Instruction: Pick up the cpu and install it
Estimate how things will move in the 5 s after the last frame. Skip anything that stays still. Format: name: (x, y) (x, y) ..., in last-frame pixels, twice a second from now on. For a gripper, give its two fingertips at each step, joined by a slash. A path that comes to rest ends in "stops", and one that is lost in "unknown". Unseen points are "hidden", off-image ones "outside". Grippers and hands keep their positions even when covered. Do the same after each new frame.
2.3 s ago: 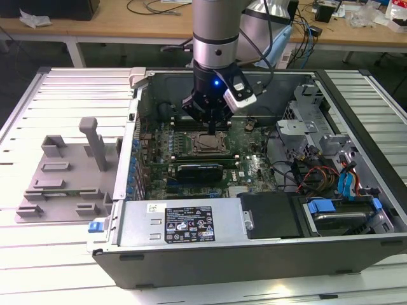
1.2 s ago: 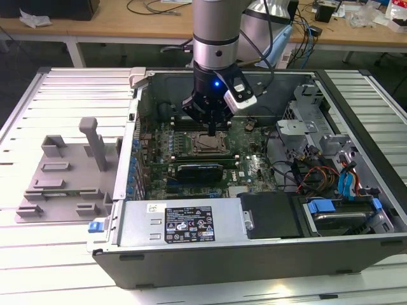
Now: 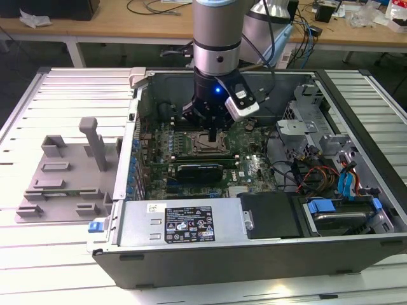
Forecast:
gripper: (213, 141)/(212, 141) (212, 143)/(211, 143) (210, 145)/(209, 145) (208, 147)/(207, 147) (203, 147)/(203, 147) (203, 148)/(203, 148) (200, 150)/(200, 150) (199, 152)/(199, 152) stops

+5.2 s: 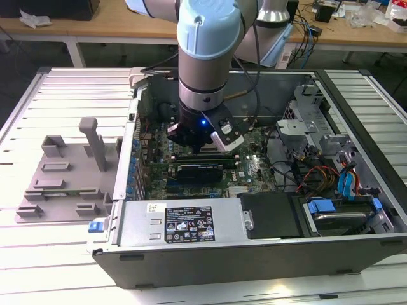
gripper: (197, 152)/(196, 152) (194, 153)/(194, 153) (194, 153)/(194, 153) (192, 153)/(192, 153) (192, 153)/(191, 153) (190, 152)/(190, 152) (190, 153)/(190, 153) (190, 148)/(190, 148) (191, 145)/(190, 145) (199, 145)/(198, 145) (200, 139)/(200, 139)

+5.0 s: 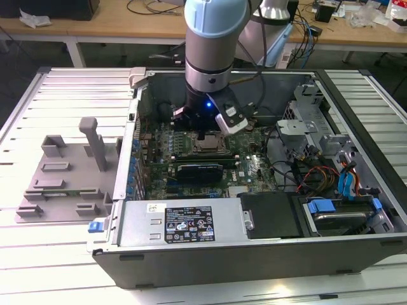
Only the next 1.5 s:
gripper: (200, 139)/(200, 139) (210, 137)/(210, 137) stops

